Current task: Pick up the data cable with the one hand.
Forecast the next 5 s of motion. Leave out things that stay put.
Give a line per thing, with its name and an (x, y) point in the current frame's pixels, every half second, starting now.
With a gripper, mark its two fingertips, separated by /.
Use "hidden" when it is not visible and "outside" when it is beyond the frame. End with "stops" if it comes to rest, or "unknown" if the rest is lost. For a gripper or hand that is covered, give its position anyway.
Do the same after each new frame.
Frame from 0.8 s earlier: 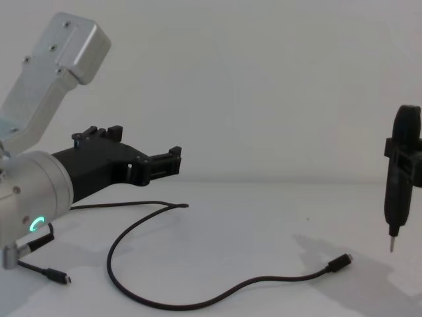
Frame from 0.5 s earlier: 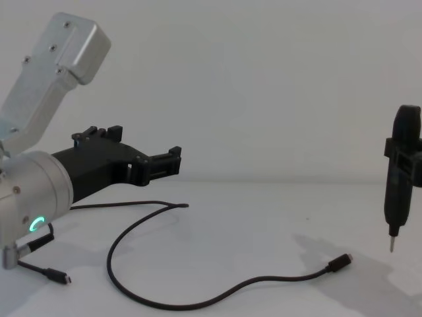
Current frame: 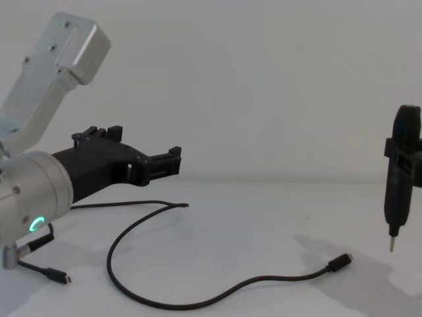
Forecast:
left gripper: (177, 155)/(117, 133) (177, 155)/(117, 133) (186, 173)/(132, 145) (195, 190)/(147, 157) (202, 221)/(159, 183) (227, 253)/(187, 209) (249, 274)/(210, 227) (263, 286)/(224, 239) (267, 290)/(228, 245) (269, 289)/(235, 250) (263, 281)/(242, 257)

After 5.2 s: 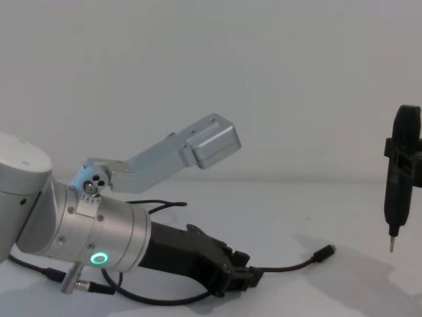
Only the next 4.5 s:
black data cable: (158, 254) (153, 251) (158, 240) (164, 229) (167, 223) (168, 220) stops
black voltage tester pen: (401, 172) (401, 172) (405, 138) (409, 95) (408, 76) (404, 80) (400, 83) (398, 89) (396, 92) (396, 93)
left gripper: (258, 277)/(245, 260) (251, 270)/(247, 265) (261, 246)/(257, 240) (269, 222)/(266, 217) (273, 211)/(270, 205) (274, 208)/(271, 202) (275, 204)/(272, 198) stops
right gripper: (390, 148)/(409, 145) (390, 148)/(409, 145) (396, 113)/(414, 112) (405, 62)/(419, 65) (407, 41)/(420, 46) (403, 46)/(417, 51) (398, 52)/(414, 56) (395, 60)/(411, 65) (392, 64)/(409, 68) (392, 65)/(409, 69)

